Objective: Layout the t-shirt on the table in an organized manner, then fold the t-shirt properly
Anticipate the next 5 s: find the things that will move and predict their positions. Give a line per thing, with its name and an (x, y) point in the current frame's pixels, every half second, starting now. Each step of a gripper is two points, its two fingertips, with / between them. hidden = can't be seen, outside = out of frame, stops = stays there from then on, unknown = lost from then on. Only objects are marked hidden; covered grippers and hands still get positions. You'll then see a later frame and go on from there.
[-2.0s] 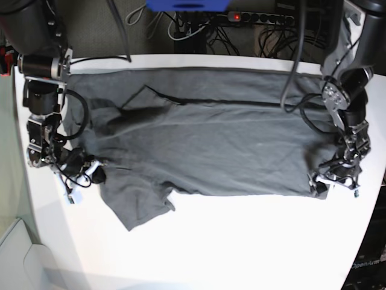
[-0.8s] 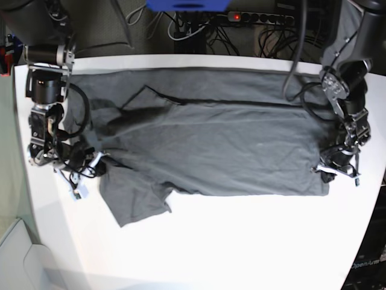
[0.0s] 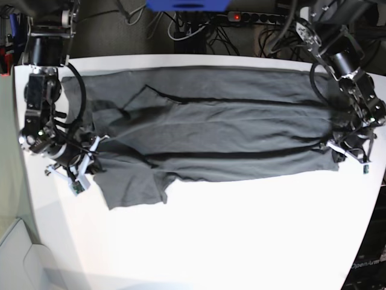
dark grey t-shirt: (200, 129) (204, 122) (204, 113) (205, 104) (204, 102) (203, 101) (203, 101) (204, 101) (204, 101) (204, 101) (206, 98)
robot's left gripper: (334, 161)/(333, 161) (345, 162)/(344, 162) (358, 145)/(357, 145) (358, 119)/(357, 119) (354, 107)/(353, 107) (349, 95)/(345, 95) (357, 94)/(339, 94) stops
robot's right gripper: (101, 167)/(100, 168) (100, 165)/(98, 166) (89, 155)/(87, 156) (91, 135)/(89, 136) (100, 110)/(99, 111) (95, 103)/(85, 112) (82, 114)/(70, 124) (117, 154)/(107, 162) (127, 154)/(117, 161) (112, 143)/(112, 144) (88, 150)/(87, 151)

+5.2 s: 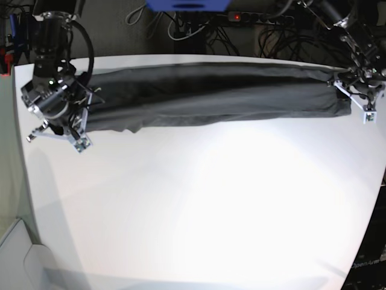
dark grey t-shirt: (207, 95) (207, 95) (207, 95) (206, 96) (204, 98) (195, 105) (183, 107) (172, 109) stops
robot's left gripper: (356, 94)/(338, 94) (356, 94)/(338, 94) (359, 92)/(334, 92) (339, 98)/(328, 99) (339, 98)/(337, 98) (318, 122)/(315, 122) (245, 116)/(242, 114) (203, 116)/(200, 114) (209, 120)/(196, 109) (226, 142)/(203, 125) (276, 107)/(255, 99)
robot's right gripper: (77, 127)/(76, 127) (89, 100)/(88, 101) (98, 91)/(88, 98) (98, 91)/(88, 98) (98, 91)/(88, 98) (104, 98)/(94, 104) (105, 101)/(96, 107) (105, 101)/(96, 107) (105, 101)/(95, 107) (105, 101)/(95, 107) (92, 110)/(78, 120)

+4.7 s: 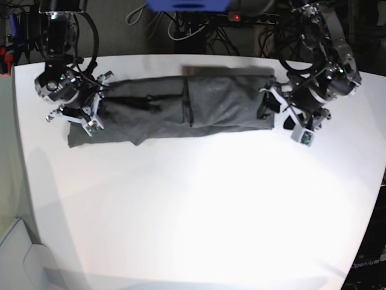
dark grey t-shirt: (171, 108) (170, 107) (168, 107) (168, 110) (169, 110) (169, 110) (174, 109) (201, 114) (216, 115) (218, 115) (220, 114)
robot's left gripper: (280, 127)/(257, 117) (275, 109)/(255, 101) (275, 109)/(255, 101) (275, 108)/(255, 101) (264, 106)/(260, 104) (263, 107)/(261, 106) (264, 107)/(261, 107) (264, 108)/(262, 107) (264, 108)/(262, 108) (268, 116)/(265, 115) (286, 126)/(263, 119)
robot's right gripper: (100, 102)/(90, 109) (91, 110)/(77, 120) (82, 113)/(68, 121) (84, 114)/(71, 120) (85, 116)/(82, 118) (80, 120)/(78, 121) (90, 126)/(88, 128) (190, 122)/(188, 125) (233, 107)/(232, 110) (243, 103)/(242, 106) (243, 111)/(242, 113)

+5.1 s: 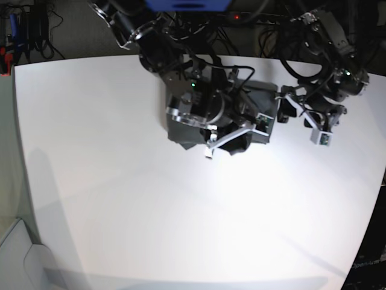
dark grey t-shirt: (221, 114) (223, 117) (229, 115) (231, 113) (231, 111) (232, 110) (232, 111) (231, 111) (230, 111) (228, 112) (213, 113)
robot's left gripper: (302, 124)/(279, 119) (334, 113)/(325, 112) (330, 114)/(325, 114) (327, 110)/(323, 110) (331, 106)/(326, 106) (334, 108)/(329, 108) (319, 107)/(314, 106) (328, 124)/(296, 118) (289, 126)/(262, 122) (273, 126)/(250, 125) (245, 128)/(241, 127)
robot's right gripper: (243, 115)/(242, 118) (246, 126)/(245, 129) (264, 111)/(263, 114) (269, 121)/(267, 134) (229, 144)/(227, 148) (243, 118)/(242, 122) (238, 134)/(237, 137) (227, 143)/(226, 146) (220, 142)/(219, 146) (219, 143)/(218, 146) (179, 186)/(177, 189)

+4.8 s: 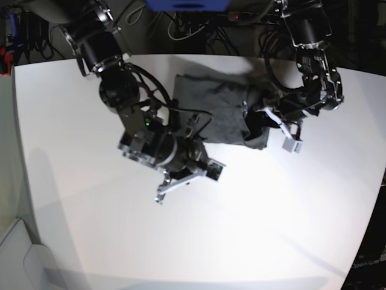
dark grey t-shirt: (221, 111) (201, 118) (179, 121) (161, 118) (158, 116) (157, 120) (156, 126) (157, 128) (157, 128) (158, 127) (160, 126)
robot's left gripper: (252, 124)/(247, 123) (239, 153)/(234, 150) (181, 154)/(179, 148) (145, 156)/(144, 149) (160, 147)/(158, 141) (155, 158)/(154, 152) (155, 170)/(150, 146) (155, 205)/(148, 178) (303, 192)/(303, 191) (347, 150)/(347, 150) (347, 150)/(347, 150)
robot's right gripper: (203, 163)/(201, 167) (131, 189)/(129, 192) (53, 187)/(50, 188) (33, 151)/(30, 152) (34, 148)/(31, 148) (34, 148)/(31, 149) (34, 149)/(31, 150) (36, 149)/(33, 150) (130, 161)/(128, 161) (150, 118)/(149, 118) (154, 110)/(153, 111)

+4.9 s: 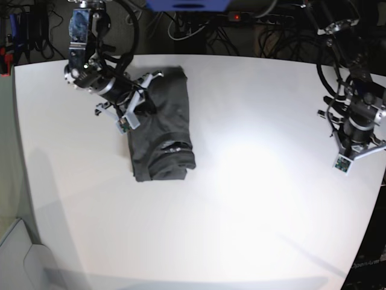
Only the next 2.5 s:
robot's left gripper: (347, 150)/(347, 150) (342, 152)/(342, 152) (312, 81)/(311, 81) (275, 12)/(275, 12) outside (237, 4)/(237, 4)
robot's right gripper: (155, 109)/(154, 110) (143, 131)/(142, 132) (71, 74)/(69, 74) (52, 7)/(51, 7) outside (104, 3)/(103, 3)

